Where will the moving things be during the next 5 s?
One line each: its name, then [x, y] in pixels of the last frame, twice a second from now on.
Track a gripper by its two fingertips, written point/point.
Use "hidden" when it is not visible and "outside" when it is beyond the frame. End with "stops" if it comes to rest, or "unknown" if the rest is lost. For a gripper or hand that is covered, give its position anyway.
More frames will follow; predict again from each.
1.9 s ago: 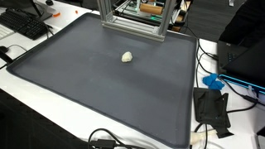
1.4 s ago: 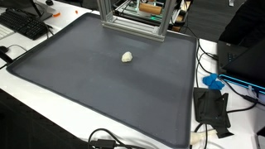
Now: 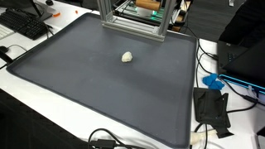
wooden dough roller: [148, 3] [147, 5] [147, 9] [142, 21] [134, 34] [127, 44] [125, 49] [125, 48] [126, 47] [127, 46] [129, 45]
black robot gripper: outside outside outside [133, 0]/[152, 2] [128, 7]/[147, 10] [121, 18]/[139, 22] [119, 23]/[137, 27] [120, 23]/[137, 27] [120, 22]/[137, 27] [122, 22]/[138, 26] [123, 22]/[139, 25]

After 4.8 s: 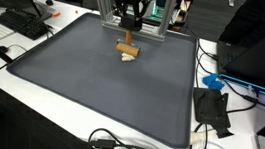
wooden dough roller: [128, 46] [130, 45] [130, 48] [128, 50] [125, 52] [124, 53] [127, 52] [131, 52] [133, 51] [134, 51] [134, 54]
black robot gripper: [123, 22]/[139, 25] [124, 22]/[140, 26] [124, 24]/[141, 28] [124, 25]/[139, 29] [123, 26]/[137, 32] [123, 27]/[135, 34] [126, 27]/[139, 33] [129, 26]/[143, 32] [131, 26]/[145, 32] [132, 27]/[147, 32] [130, 29]/[146, 33]

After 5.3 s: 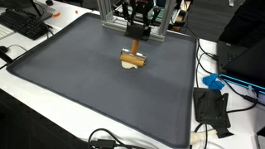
wooden dough roller: [133, 55] [133, 64] [134, 63] [135, 61] [135, 58] [135, 52] [135, 48] [135, 49] [134, 52] [132, 56] [131, 59]
black robot gripper: [130, 31]/[146, 34] [129, 38]/[146, 41] [129, 37]/[146, 39] [129, 36]/[147, 38] [129, 33]/[147, 34] [129, 28]/[146, 29] [128, 25]/[145, 26] [128, 26]/[145, 28] [128, 28]/[145, 30] [128, 30]/[145, 33] [128, 32]/[145, 37]

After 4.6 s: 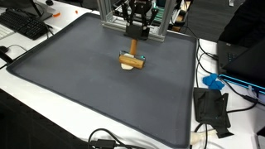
wooden dough roller: [132, 57] [130, 60] [127, 62] [127, 62] [129, 60] [132, 57] [134, 55] [137, 53] [138, 51] stops
black robot gripper: [128, 30]/[145, 34] [128, 33]/[145, 38] [126, 36]/[142, 42] [126, 36]/[142, 42] [128, 34]/[144, 40] [131, 32]/[146, 38] [133, 30]/[148, 36] [135, 29]/[150, 35] [137, 27]/[152, 33] stops

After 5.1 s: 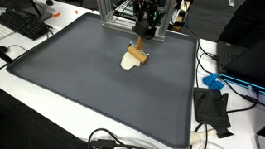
wooden dough roller: [138, 50] [134, 52] [128, 53] [122, 54] [120, 54] [123, 54] [127, 52] [134, 50] [133, 50] [127, 52] [126, 52]
black robot gripper: [137, 26]/[151, 33] [135, 27]/[146, 34] [131, 28]/[139, 36] [125, 30]/[131, 37] [123, 30]/[129, 37] [124, 28]/[132, 36] [127, 27]/[136, 34] [134, 25]/[144, 32] [133, 26]/[143, 33] [129, 27]/[139, 34] [127, 28]/[137, 35]

